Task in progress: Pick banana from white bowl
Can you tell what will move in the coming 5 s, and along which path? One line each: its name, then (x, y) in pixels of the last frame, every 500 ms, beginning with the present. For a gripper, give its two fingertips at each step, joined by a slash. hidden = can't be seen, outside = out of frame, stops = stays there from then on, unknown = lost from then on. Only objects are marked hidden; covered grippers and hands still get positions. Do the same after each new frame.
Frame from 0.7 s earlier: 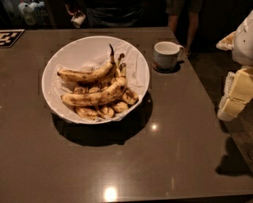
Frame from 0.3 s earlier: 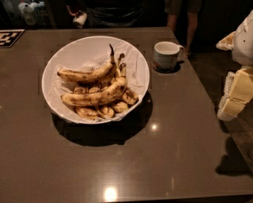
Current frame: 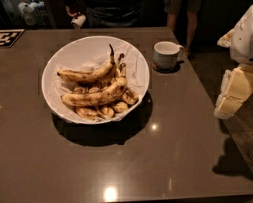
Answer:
robot gripper: (221, 117)/(219, 43) (199, 113)/(197, 38) (186, 112)/(181, 34) (173, 115)/(163, 34) (158, 120)/(146, 38) (151, 122)/(138, 41) (149, 123)/(135, 42) (144, 122)/(129, 43) (135, 120)/(120, 42) (125, 117)/(109, 41) (115, 114)/(101, 44)

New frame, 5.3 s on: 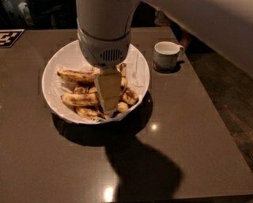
robot gripper: (110, 112)/(99, 46) (109, 109)/(100, 51) (106, 105)/(100, 57) (106, 105)/(101, 62) (107, 107)/(101, 71) (107, 109)/(102, 80) (108, 111)/(104, 88) (108, 110)/(105, 91) (109, 105)/(105, 89) (111, 101)/(107, 84) (115, 105)/(109, 85)

